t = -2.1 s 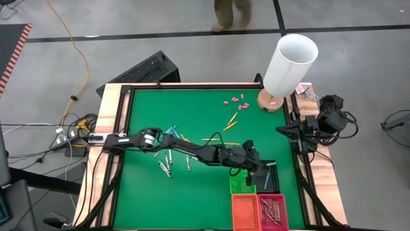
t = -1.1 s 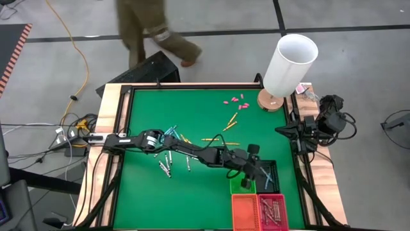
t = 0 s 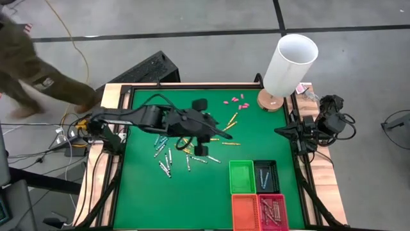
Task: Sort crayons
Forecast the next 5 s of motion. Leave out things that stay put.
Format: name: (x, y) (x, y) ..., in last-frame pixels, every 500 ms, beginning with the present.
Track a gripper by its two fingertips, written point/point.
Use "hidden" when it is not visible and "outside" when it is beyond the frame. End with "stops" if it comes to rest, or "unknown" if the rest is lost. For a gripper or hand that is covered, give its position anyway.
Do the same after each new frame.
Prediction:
teal crayon: (157, 141) (157, 141) (157, 141) (157, 141) hidden hidden hidden hidden hidden hidden (173, 135)
robot's left gripper: (217, 122)/(217, 129) (184, 112)/(187, 119) (175, 118)/(178, 123) (173, 122)/(177, 126) (168, 128)/(171, 131) (163, 134)/(167, 137) (152, 137)/(159, 140) (152, 138)/(159, 141) (155, 141)/(160, 143) (158, 141)/(158, 141) (171, 135)/(171, 135)

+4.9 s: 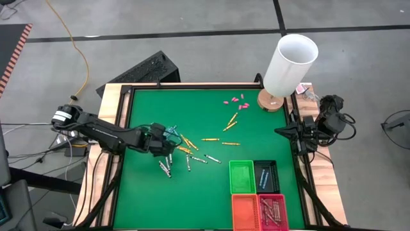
teal crayon: (168, 133) (203, 145) (238, 156) (266, 167) (272, 173) (264, 173) stops
robot's left gripper: (167, 136)/(167, 136) (199, 131)/(199, 131) (232, 150)/(232, 150) (270, 169)/(270, 169) (270, 174)/(270, 175) (265, 167)/(266, 174) (238, 136)/(239, 143) (195, 113)/(198, 119) (174, 122)/(179, 126) stops

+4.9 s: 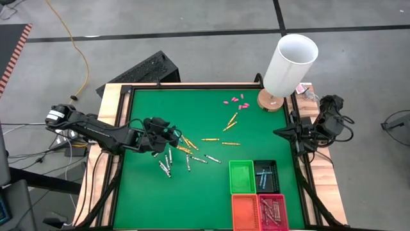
robot's left gripper: (172, 122)/(177, 125) (168, 122)/(173, 124) (162, 126)/(167, 128) (163, 127)/(167, 130) (162, 127)/(167, 129) (163, 129)/(168, 132) (163, 130)/(166, 131) (166, 127)/(171, 130) (166, 129)/(171, 132) (167, 132)/(169, 133) (174, 128)/(174, 128)

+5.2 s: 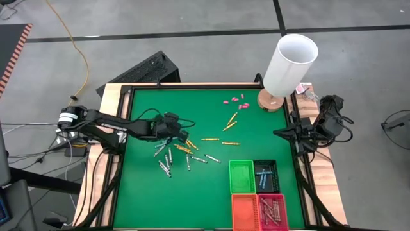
blue crayon: hidden hidden (246, 156) (264, 173) (269, 182) stops
robot's left gripper: (184, 124)/(184, 124) (217, 132)/(217, 132) (260, 165)/(260, 166) (275, 179)/(275, 180) (272, 173)/(272, 176) (267, 166)/(267, 174) (231, 131)/(232, 139) (186, 120)/(190, 125) (170, 126)/(175, 129) (171, 130)/(175, 134) (171, 130)/(175, 134)

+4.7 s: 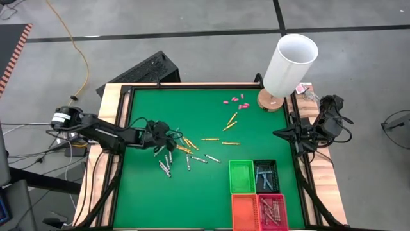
light blue crayon: (174, 133) (174, 133) (175, 132) (179, 128) (183, 125) (207, 132) (249, 153) (271, 170) (272, 174) (268, 180) (266, 183)
robot's left gripper: (171, 129)/(175, 133) (171, 130)/(175, 134) (171, 133)/(173, 134) (175, 132)/(175, 132) (186, 126)/(186, 126) (210, 132)/(210, 132) (250, 152)/(250, 152) (272, 171)/(272, 171) (273, 173)/(273, 175) (272, 173)/(272, 176) (264, 148)/(266, 155)

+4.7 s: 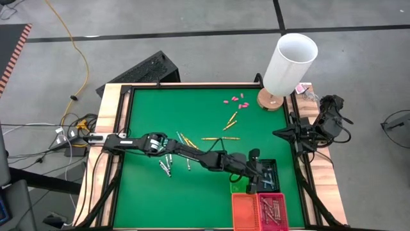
yellow crayon: (231, 138) hidden hidden hidden (231, 138) hidden hidden hidden hidden (247, 171) (253, 187)
robot's left gripper: (271, 172)/(271, 177) (256, 136)/(258, 142) (247, 131)/(249, 136) (236, 131)/(237, 136) (235, 136)/(235, 142) (228, 139)/(228, 142) (230, 138)/(230, 138) (237, 144)/(237, 144) (248, 174)/(248, 174) (249, 169)/(249, 169) (250, 194)/(250, 194)

